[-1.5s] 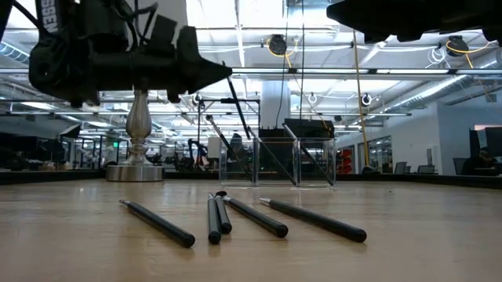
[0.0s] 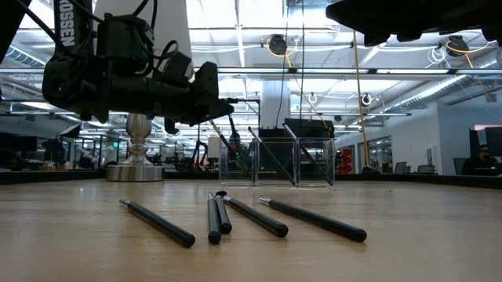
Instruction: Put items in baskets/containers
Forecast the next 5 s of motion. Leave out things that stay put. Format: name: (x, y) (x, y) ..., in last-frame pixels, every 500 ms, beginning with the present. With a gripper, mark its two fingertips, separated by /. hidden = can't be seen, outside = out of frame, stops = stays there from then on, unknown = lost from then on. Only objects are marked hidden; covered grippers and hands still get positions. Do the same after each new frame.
robot's left gripper: (231, 110)/(232, 109) (227, 119)/(230, 117) (228, 112)/(231, 110) (222, 71)/(226, 69) outside outside outside outside outside stops
robot's right gripper: (326, 8)/(326, 8) (326, 7)/(326, 7) (326, 7)/(326, 7) (326, 9)/(326, 9) (327, 18)/(327, 18) (329, 35)/(329, 35) (304, 49)/(304, 49) (267, 126)/(267, 126) (253, 138)/(268, 139) (270, 182)/(289, 184) (257, 205)/(276, 203)

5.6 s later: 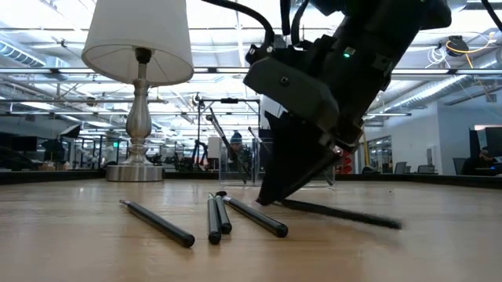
black makeup brush: (330, 213) (356, 194) (319, 66) (315, 34) (314, 21) (314, 43) (304, 60) (303, 83) (310, 99) (310, 126) (304, 149)
robot's right gripper: (302, 228)/(307, 225) (288, 204)/(288, 204) (237, 41)/(237, 41) outside outside outside (290, 5)/(290, 5) (282, 38)/(282, 38) (296, 62)/(296, 62) (294, 82)/(294, 82) (287, 105)/(287, 105)

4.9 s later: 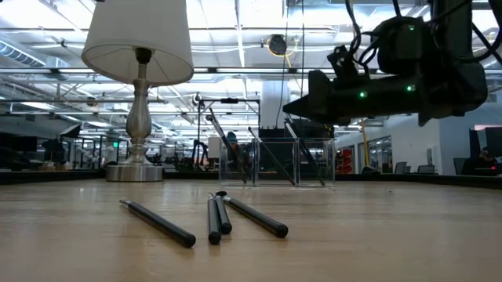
black makeup brush: (255, 215) (255, 215) (255, 215) (255, 215) (255, 215) (255, 215) (255, 215) (255, 215) (275, 211) (311, 193) (295, 141)
robot's right gripper: (286, 102)/(286, 102) (288, 114)/(288, 114) (287, 99)/(290, 101) (292, 46)/(295, 48) (264, 24)/(264, 24) (216, 126)/(216, 126) (234, 170)/(245, 169) (235, 179)/(253, 175) (251, 203)/(266, 197) (272, 219)/(281, 214) (273, 198)/(273, 198)

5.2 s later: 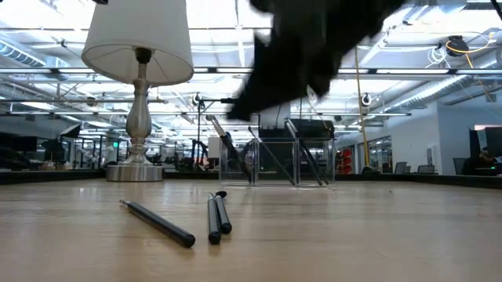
black makeup brush: (289, 120) (260, 58) (243, 13) (248, 9) (249, 9) (244, 8) (239, 8) (238, 9) (235, 13) (249, 45) (264, 77)
robot's left gripper: outside outside outside outside outside outside outside outside outside outside (235, 25)/(235, 24)
robot's right gripper: (244, 130)/(244, 130) outside outside outside outside outside outside outside outside outside outside

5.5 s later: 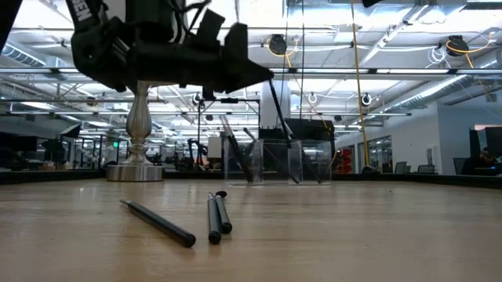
black makeup brush: (238, 149) (239, 149) (239, 149) (239, 149) (239, 149) (239, 149) (239, 149) (239, 149) (224, 149) (215, 149) (215, 149)
black makeup brush: (302, 152) (299, 153) (298, 153) (298, 153) (298, 153) (298, 153) (298, 153) (298, 153) (289, 153) stops
black makeup brush: (278, 110) (271, 104) (268, 114) (269, 135) (270, 148) (271, 150) (271, 150) (271, 150) (256, 150) (247, 150) (247, 150)
clear three-compartment organizer: (278, 162) (278, 163) (278, 163) (278, 163) (278, 163) (278, 163) (278, 163) (278, 163) (264, 163) (258, 163) (258, 163)
robot's left gripper: (269, 75)/(269, 74) (264, 59)/(264, 59) (261, 92)/(261, 92) (259, 114)/(262, 113) (249, 76)/(255, 75) (218, 118)/(218, 118) (208, 141)/(208, 141) (202, 150)/(203, 150) (201, 156)/(202, 156) (200, 157)/(201, 157) (197, 154)/(197, 155)
robot's right gripper: outside outside outside outside (322, 34)/(322, 34) (346, 92)/(346, 92) (349, 147)/(349, 147) (333, 153)/(333, 153) (316, 147)/(316, 147) (311, 145)/(311, 145) (313, 144)/(313, 144)

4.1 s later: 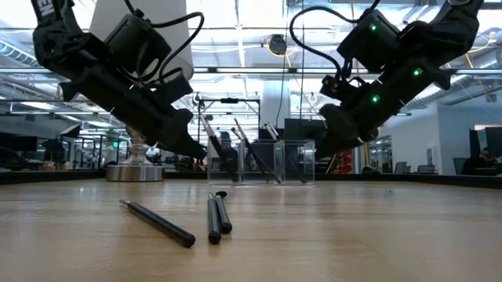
robot's left gripper: (202, 156)/(202, 156) (200, 157)/(201, 157) (197, 155)/(197, 155) (202, 156)/(202, 156) (200, 156)/(200, 156) (187, 167)/(188, 168) (168, 113)/(168, 113) outside (142, 9)/(142, 8) (142, 9)/(141, 8) (144, 14)/(144, 13)
robot's right gripper: (314, 146)/(314, 146) (311, 145)/(311, 145) (313, 143)/(313, 143) (310, 140)/(310, 140) (310, 141)/(310, 141) (324, 155)/(324, 155) (329, 141)/(329, 141) (274, 54)/(274, 54) (145, 64)/(145, 64) (130, 142)/(158, 150) (138, 198)/(166, 199)

